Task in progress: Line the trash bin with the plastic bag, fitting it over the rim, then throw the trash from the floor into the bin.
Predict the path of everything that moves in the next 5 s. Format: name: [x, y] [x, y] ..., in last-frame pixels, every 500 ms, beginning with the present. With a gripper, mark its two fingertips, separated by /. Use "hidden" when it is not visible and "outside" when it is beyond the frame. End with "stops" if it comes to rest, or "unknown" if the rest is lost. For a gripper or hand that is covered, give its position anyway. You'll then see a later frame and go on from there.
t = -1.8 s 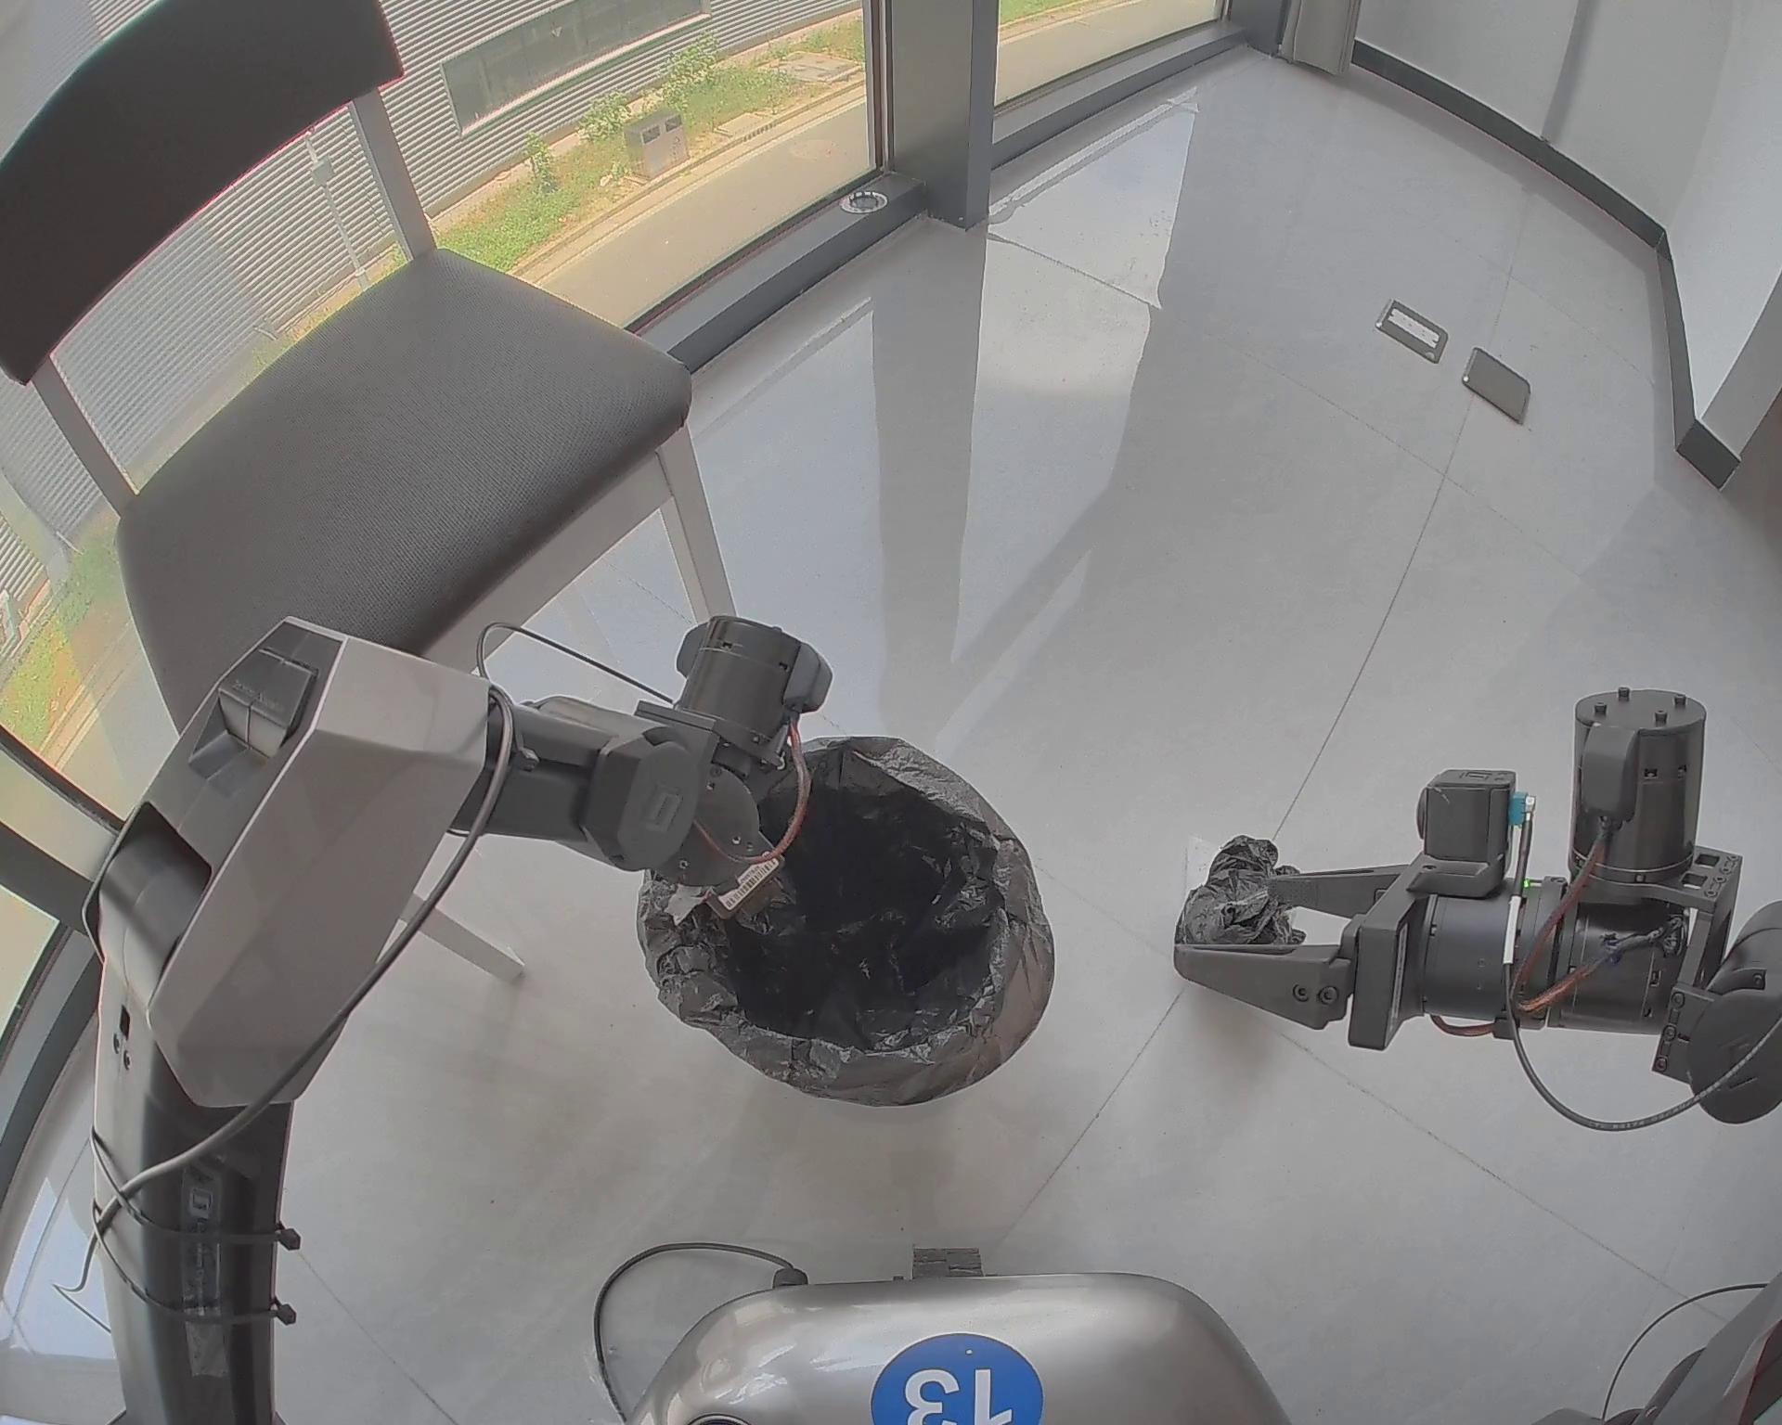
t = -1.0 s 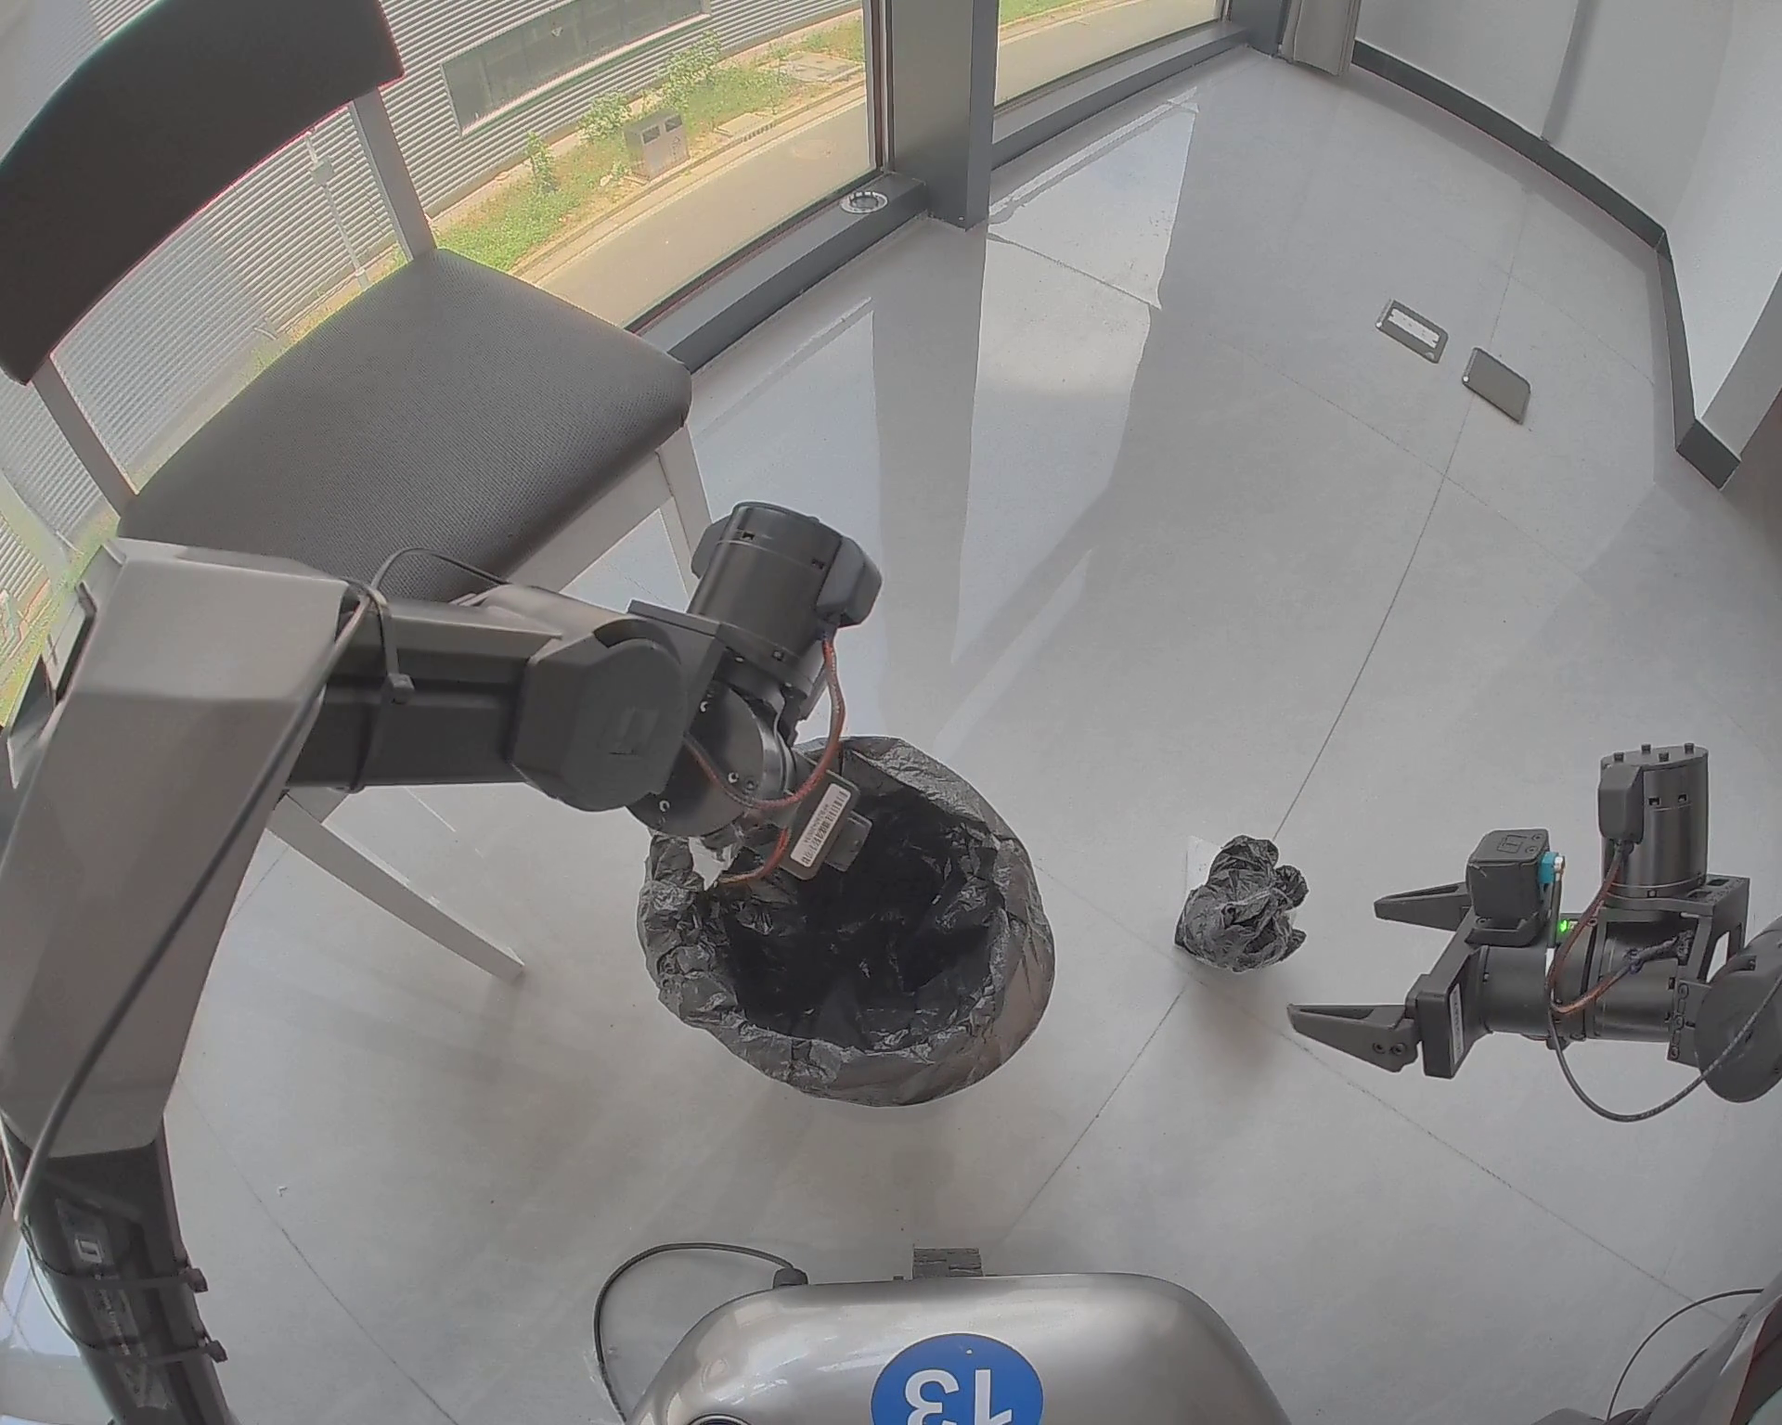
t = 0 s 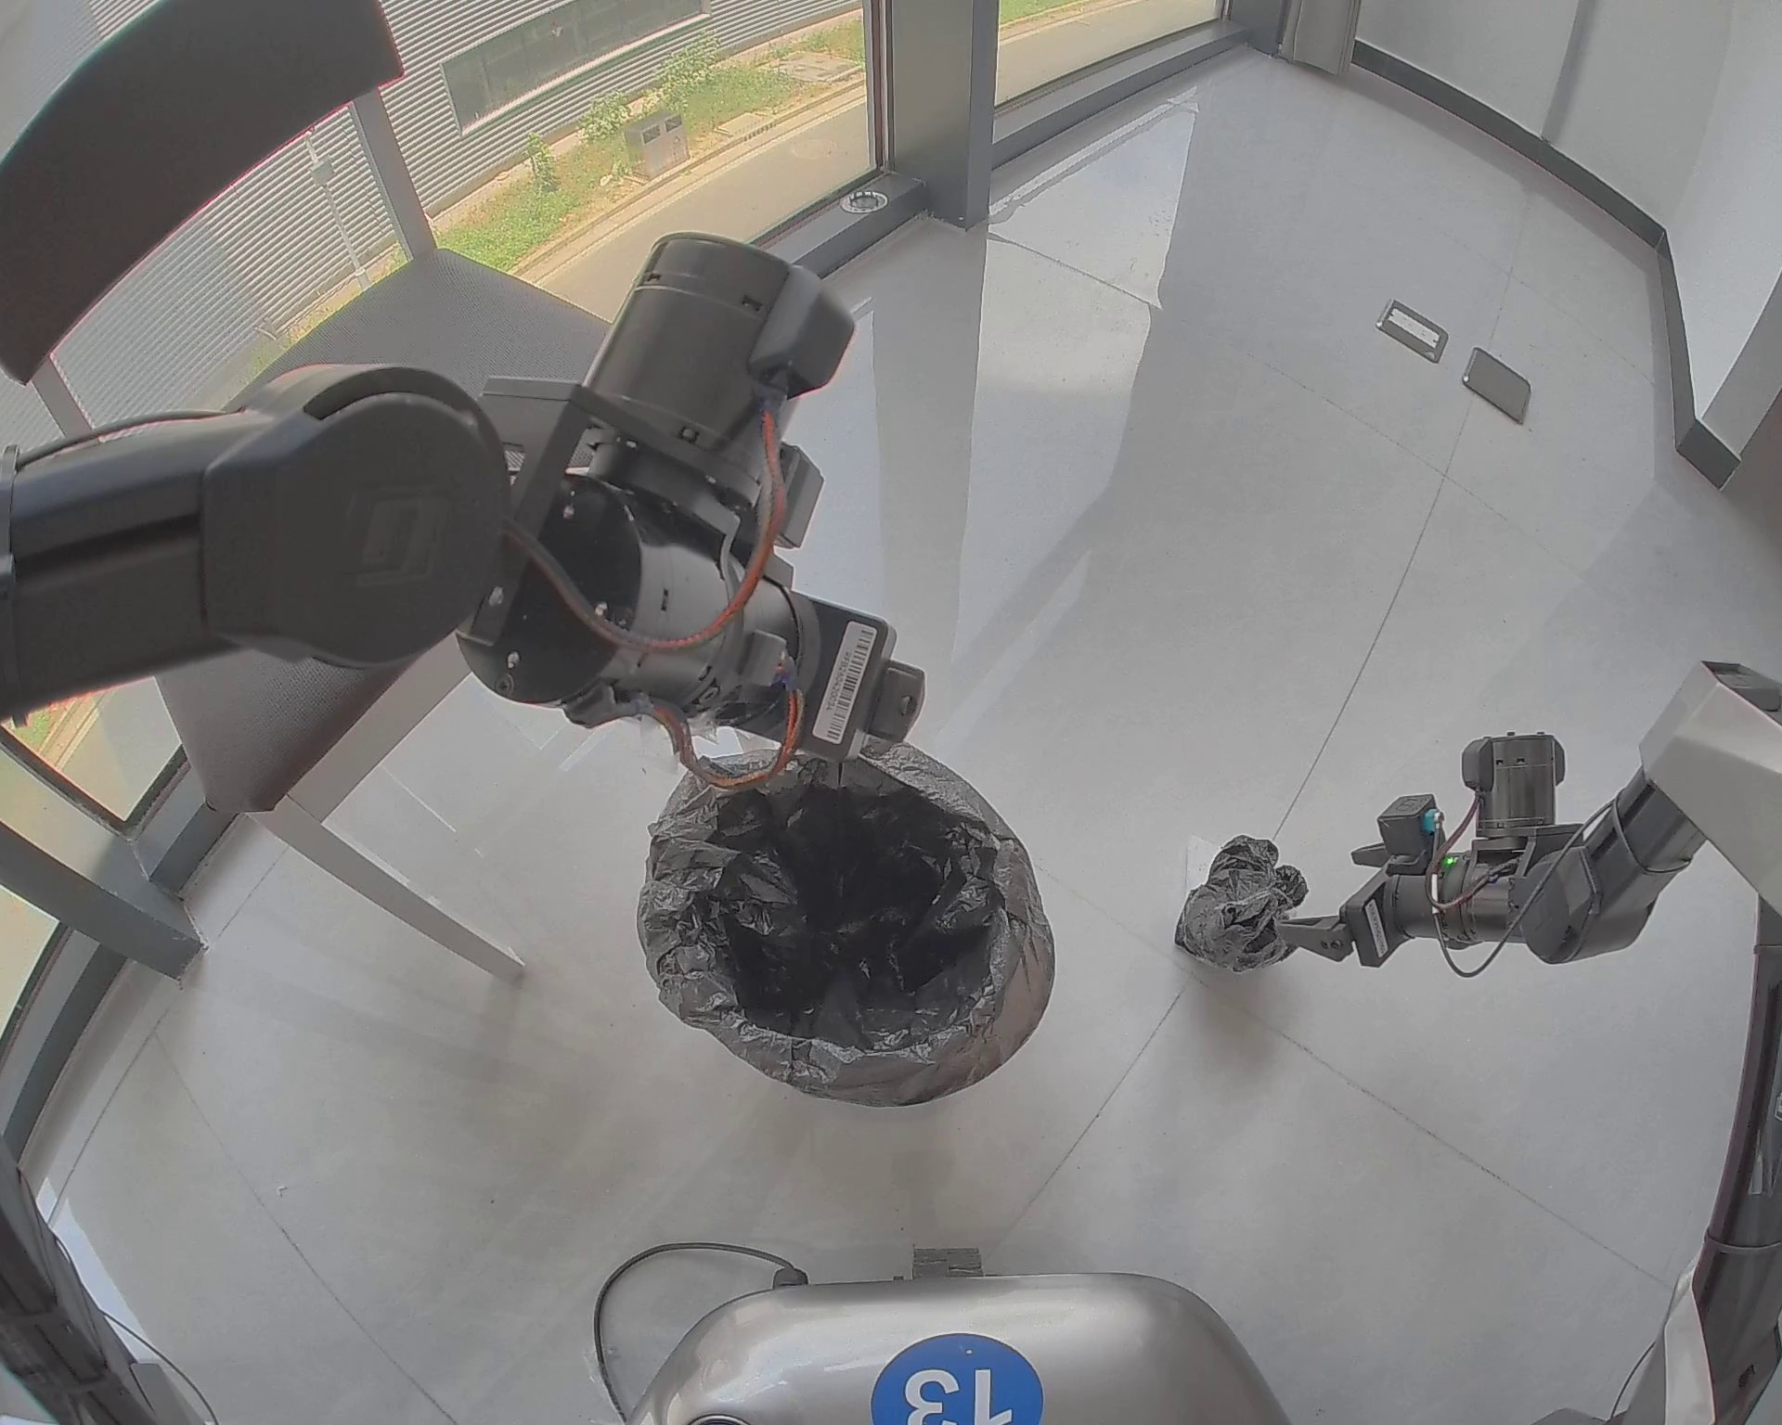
crumpled black plastic bag: [1242, 907] [1217, 905] [1197, 913] [1242, 874] [1218, 773] [1083, 722] [937, 771] [851, 848] [813, 883] [805, 890] [803, 900]
robot's left gripper: [721, 646]/[910, 713] [707, 655]/[889, 722] [702, 663]/[881, 730] [683, 685]/[864, 756] [627, 811]/[805, 898] [485, 890]/[652, 988] [429, 917]/[598, 1018] [458, 849]/[634, 942] [490, 836]/[669, 930] [502, 835]/[681, 928] [505, 836]/[684, 930]
robot's right gripper: [1280, 928]/[1353, 865] [1207, 920]/[1279, 865] [1193, 922]/[1229, 895] [1242, 877]/[1246, 874] [1272, 755]/[1277, 750] [1084, 726]/[1090, 719] [914, 790]/[920, 783] [850, 853]/[857, 847] [808, 886]/[813, 880] [806, 902]/[811, 896] [772, 920]/[840, 849]

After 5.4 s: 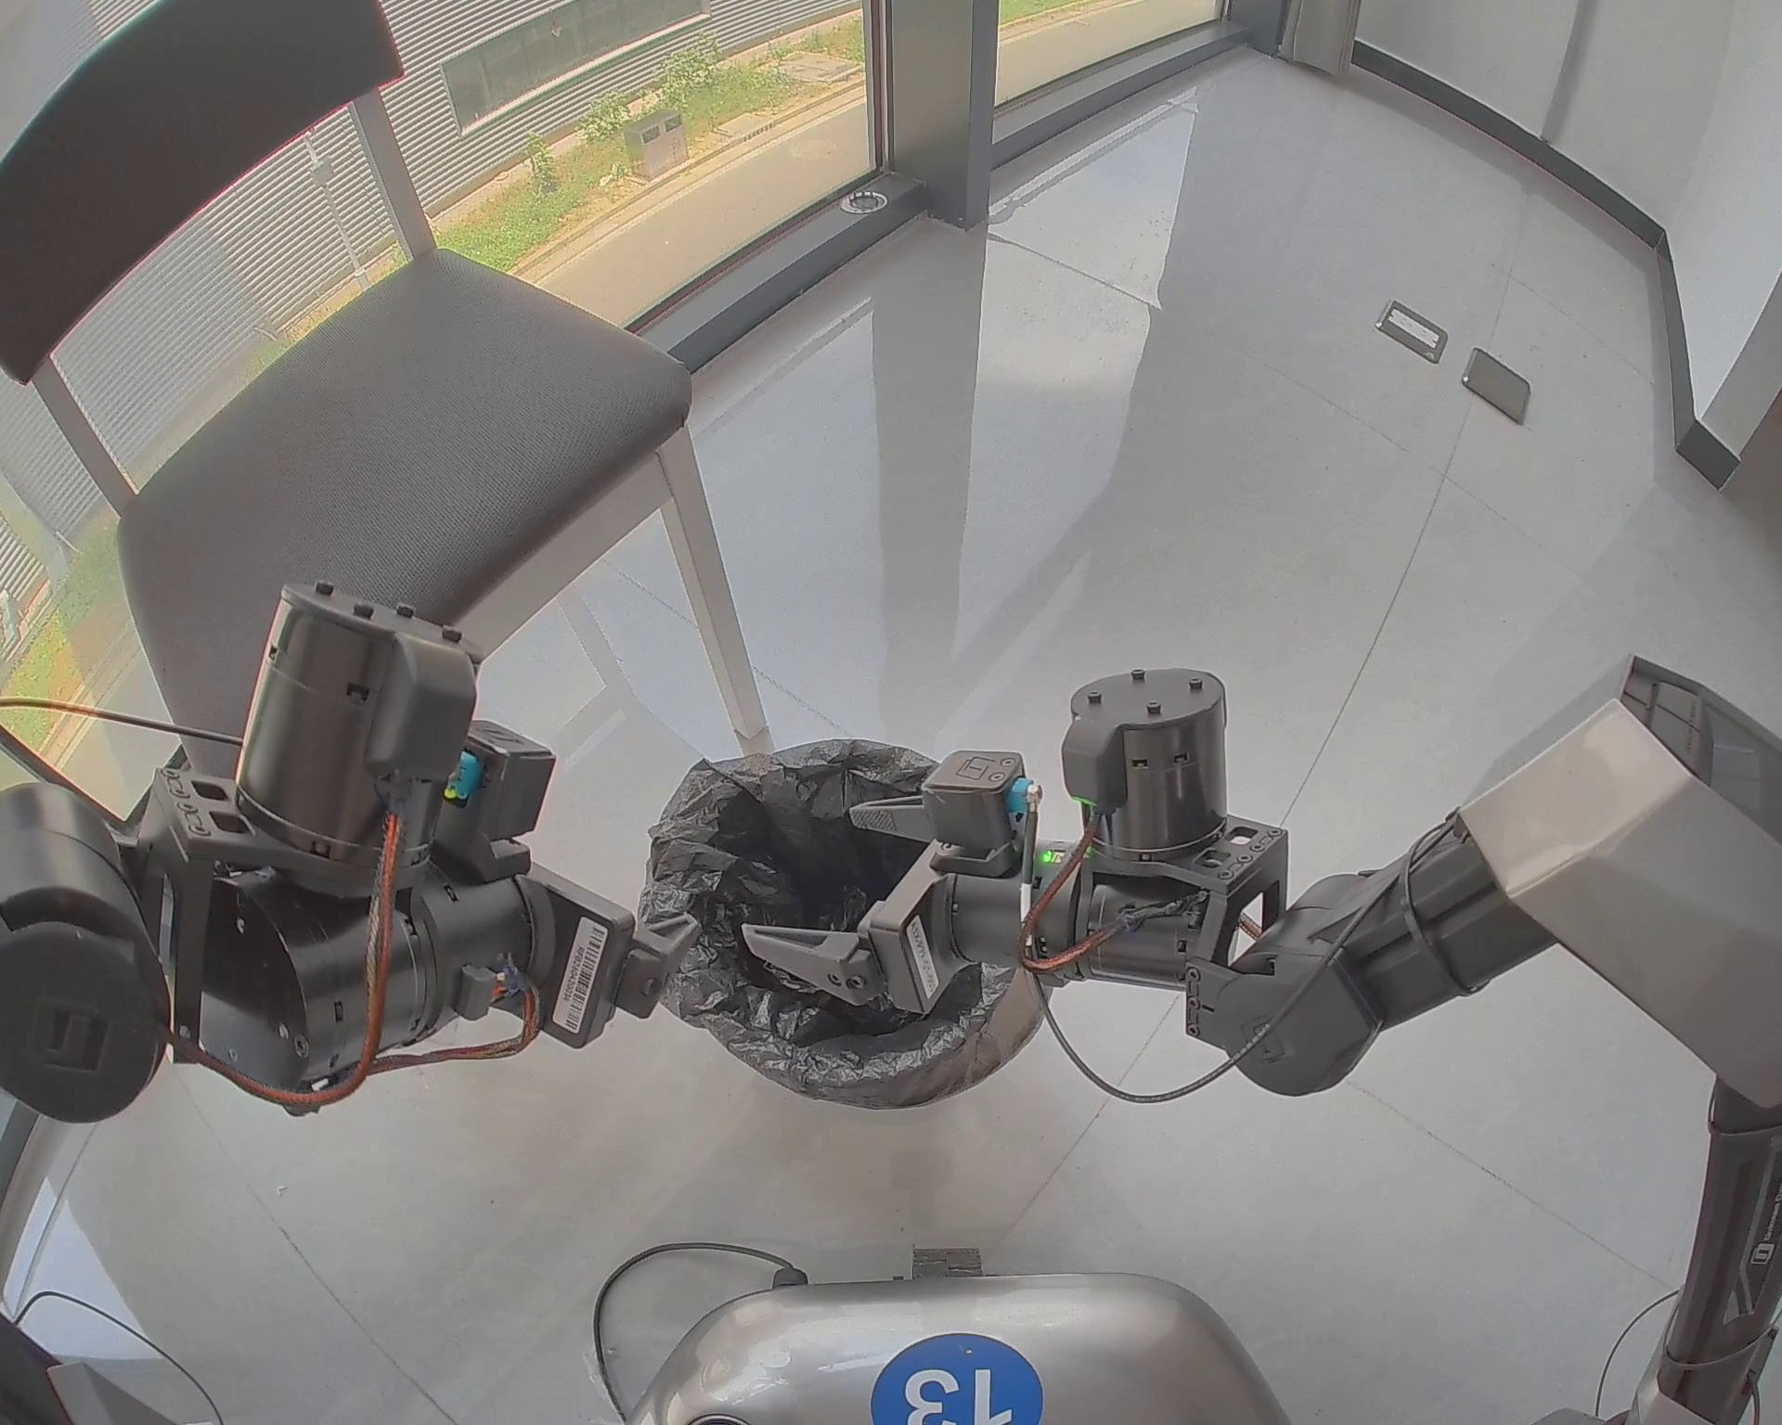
robot's left gripper: [507, 843]/[685, 937] [453, 882]/[625, 976] [297, 915]/[466, 1010] [74, 935]/[232, 1042] outside outside/[23, 1321] outside/[79, 1198] [102, 1203]/[234, 1276] stops
robot's right gripper: [751, 936]/[855, 827] [908, 874]/[1026, 786] [1300, 813]/[1421, 754] [1598, 933]/[1706, 880] [1687, 1146]/outside [1687, 1199]/outside [1673, 1203]/[1773, 1127] [1667, 1209]/[1771, 1124] [1679, 1195]/[1779, 1122] stops

